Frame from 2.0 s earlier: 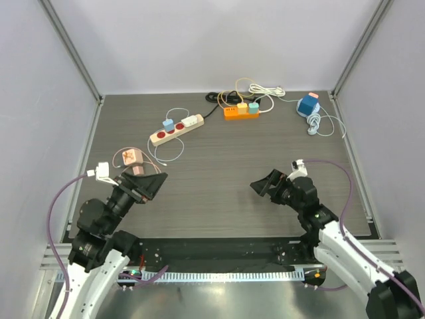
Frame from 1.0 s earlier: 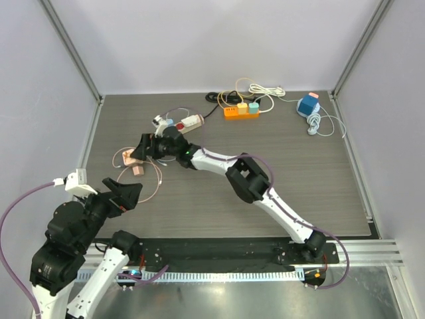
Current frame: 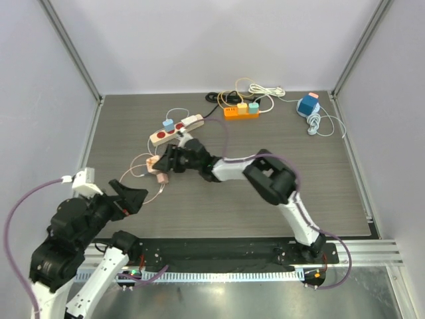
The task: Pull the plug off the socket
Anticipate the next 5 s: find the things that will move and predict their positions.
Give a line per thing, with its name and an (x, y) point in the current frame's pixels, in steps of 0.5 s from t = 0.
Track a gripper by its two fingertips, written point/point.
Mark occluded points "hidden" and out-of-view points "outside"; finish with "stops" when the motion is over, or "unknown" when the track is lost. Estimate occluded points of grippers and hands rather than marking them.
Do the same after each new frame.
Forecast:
pink cube socket: (155, 165) (219, 185) (228, 188) (228, 184) (226, 181) (222, 179) (228, 178) (230, 179) (225, 168) (225, 175) (225, 177)
small pink plug: (162, 178) (224, 201) (232, 203) (230, 199) (226, 194) (221, 193) (226, 192) (229, 194) (227, 186) (227, 192) (228, 194)
gray plug with pink cable: (147, 173) (209, 192) (216, 194) (216, 190) (214, 184) (206, 180) (189, 170) (144, 144) (130, 159) (131, 154) hidden
robot's left gripper: (127, 195)/(147, 189) (176, 200)/(186, 193) (202, 195)/(210, 186) (206, 189)/(212, 176) (210, 186)/(214, 176) (207, 180)/(210, 175) (187, 169)/(188, 164) (134, 138)/(136, 132) (131, 162)/(133, 156) (131, 163)/(138, 143) (160, 184)/(171, 173)
robot's right gripper: (155, 166)/(164, 167) (219, 186)/(225, 190) (228, 188)/(232, 194) (227, 183)/(230, 191) (226, 179)/(228, 189) (220, 177)/(221, 188) (227, 176)/(227, 185) (229, 181)/(231, 189) (225, 169)/(229, 172) (225, 176)/(230, 180) (225, 179)/(232, 183)

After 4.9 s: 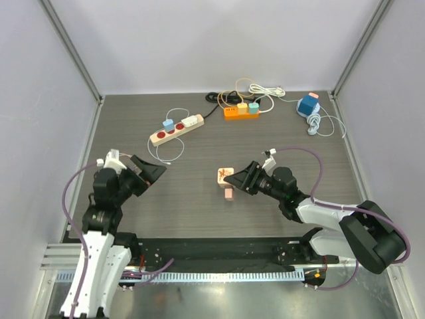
pink cube socket: (226, 177) (224, 176) (225, 174) (227, 174) (228, 174) (228, 167) (232, 151) (237, 151) (232, 166) (223, 170) (219, 164)
small pink plug: (228, 194) (227, 192) (227, 190) (229, 192) (229, 192) (228, 184) (228, 167) (233, 167) (229, 184) (224, 188) (222, 182)
robot's left gripper: (153, 179)/(165, 167) (187, 198)/(198, 192) (219, 201)/(232, 198) (232, 194)/(239, 190) (235, 193)/(240, 190) (229, 190)/(233, 187) (219, 193)/(223, 191) (212, 195)/(222, 192) (221, 193)/(230, 189) (225, 190)/(231, 188) (225, 186)/(230, 184)
robot's right gripper: (225, 179)/(231, 182) (224, 177)/(230, 181) (223, 175)/(228, 179) (226, 178)/(230, 182) (228, 175)/(231, 179) (223, 170)/(227, 175) (227, 155)/(230, 161) (237, 152)/(239, 159) (230, 168)/(232, 173) (223, 172)/(225, 177) (222, 164)/(224, 170)

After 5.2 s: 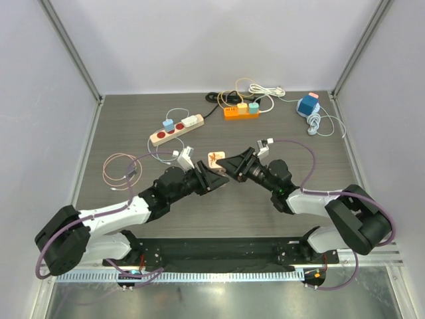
pink cube socket: (217, 161) (225, 153) (230, 159) (230, 180) (228, 191) stops
small pink plug: (221, 179) (206, 182) (180, 179) (141, 167) (131, 161) (132, 159) hidden hidden hidden (132, 159) (132, 159)
robot's left gripper: (223, 182)/(228, 180) (217, 190)/(223, 189) (164, 176)/(171, 170) (138, 170)/(143, 162) (127, 163)/(132, 155) (118, 158)/(131, 140) (156, 171)/(171, 160) (168, 174)/(181, 169) (171, 165)/(185, 156) (158, 150)/(163, 142) (148, 125)/(155, 114)
robot's right gripper: (218, 160)/(221, 165) (226, 146)/(229, 153) (229, 169)/(238, 173) (229, 181)/(239, 183) (225, 191)/(235, 191) (224, 191)/(234, 192) (229, 175)/(247, 176) (236, 152)/(257, 158) (216, 123)/(235, 128) (211, 107)/(219, 109) (201, 112)/(206, 113)

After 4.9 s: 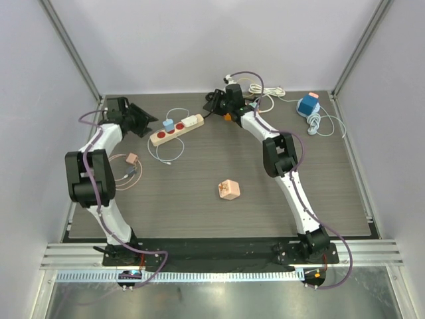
beige power strip with red sockets: (177, 130) (177, 130) (193, 143) (197, 146) stops
white square adapter: (189, 121) (190, 122) (201, 129) stops
light blue charger with cable: (169, 125) (169, 125) (187, 140) (192, 144) stops
robot's left gripper: (152, 129)/(157, 120) (151, 128)/(159, 118) (174, 158)/(181, 148) (179, 162)/(186, 153) (180, 130)/(181, 128) (200, 135)/(200, 135) (198, 137)/(199, 137) stops
robot's right gripper: (203, 109)/(208, 110) (200, 114)/(205, 116) (207, 122)/(219, 124) (214, 136)/(227, 139) (209, 129)/(217, 133) (208, 130)/(214, 134) (206, 127)/(212, 132) (207, 131)/(213, 137) (205, 132)/(206, 134) (203, 130)/(203, 132) (204, 127)/(204, 130)

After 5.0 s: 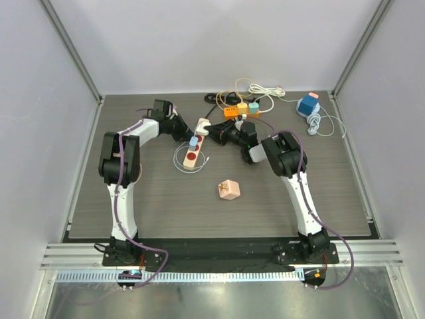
white square adapter: (203, 129) (206, 123) (198, 135) (180, 159) (163, 183) (143, 194) stops
robot's left gripper: (197, 139)/(198, 139) (197, 139)/(197, 139) (185, 145)/(191, 139) (175, 150)/(183, 142) (144, 151)/(156, 141) (117, 158)/(130, 146) (111, 157)/(129, 142) (137, 147)/(148, 138) (178, 146)/(194, 141) (183, 145)/(197, 143) (189, 143)/(196, 142)
robot's right gripper: (204, 128)/(204, 131) (204, 119)/(205, 121) (224, 128)/(226, 129) (241, 151)/(245, 151) (176, 187)/(179, 185) (142, 194)/(145, 193) (136, 194)/(148, 190) (170, 149)/(184, 146) (215, 114)/(227, 117) (216, 125)/(224, 128) (212, 129)/(220, 133)

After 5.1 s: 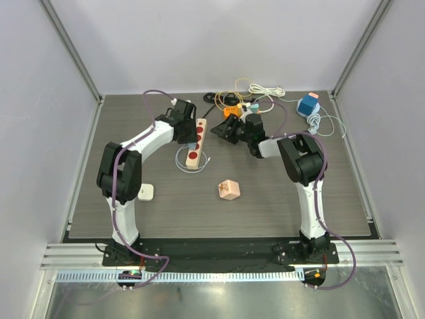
beige power strip with red sockets: (197, 144) (199, 142) (201, 138) (197, 140) (205, 142) (204, 139) (205, 143) stops
light blue charger with cable: (192, 143) (195, 141) (195, 140) (186, 139) (162, 117) hidden (131, 118) (142, 141) (146, 143) stops
robot's left gripper: (189, 142)/(196, 141) (192, 139)/(198, 138) (193, 138)/(199, 137) (185, 137)/(191, 135) (146, 110)/(152, 107) (97, 90)/(105, 86) (124, 112)/(131, 109) (139, 141)/(144, 138) (131, 145)/(148, 133) (135, 155)/(152, 142) (143, 160)/(159, 148)
robot's right gripper: (211, 131)/(218, 136) (200, 133)/(206, 138) (197, 134)/(200, 137) (194, 134)/(197, 137) (201, 137)/(206, 140) (200, 132)/(201, 134) (200, 139)/(203, 142) (196, 138)/(200, 141) (194, 138)/(200, 140) (197, 139)/(209, 141) (220, 131)/(235, 134)

